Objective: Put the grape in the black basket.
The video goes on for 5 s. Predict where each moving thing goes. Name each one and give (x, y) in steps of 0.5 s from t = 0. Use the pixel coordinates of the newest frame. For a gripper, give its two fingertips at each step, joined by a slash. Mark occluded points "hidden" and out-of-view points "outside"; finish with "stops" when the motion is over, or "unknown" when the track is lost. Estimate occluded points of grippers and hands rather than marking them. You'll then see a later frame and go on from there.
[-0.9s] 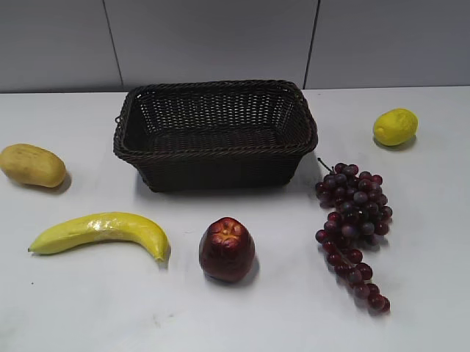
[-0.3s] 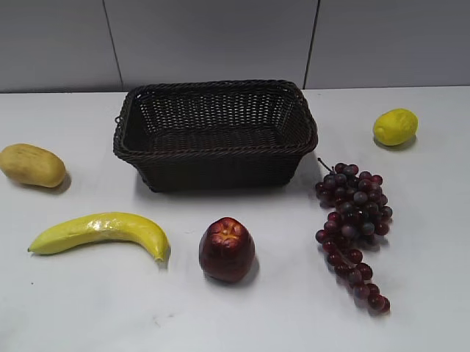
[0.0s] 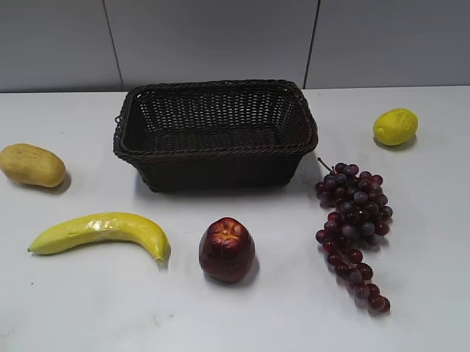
bunch of dark red grapes: (354, 224) (354, 224) (354, 224) (354, 224) (354, 224) (352, 222) (351, 219) (361, 93) (314, 19) (264, 61) (235, 113)
robot's right gripper: outside outside outside (384, 186)/(429, 189) (341, 201)/(381, 205) (344, 205)/(364, 207) (348, 201)/(364, 203) (372, 71)/(390, 73) outside (252, 9)/(267, 8) (241, 111)/(255, 109)

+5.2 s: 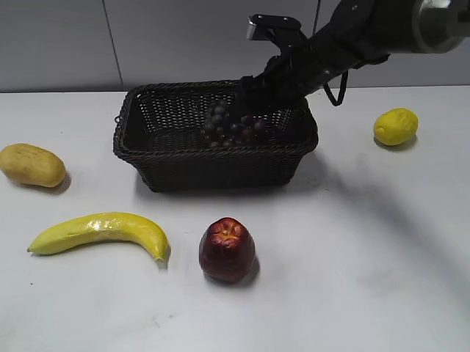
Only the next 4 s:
robot's right gripper: (234, 113)/(260, 109) (270, 36)/(306, 24) outside outside outside stops

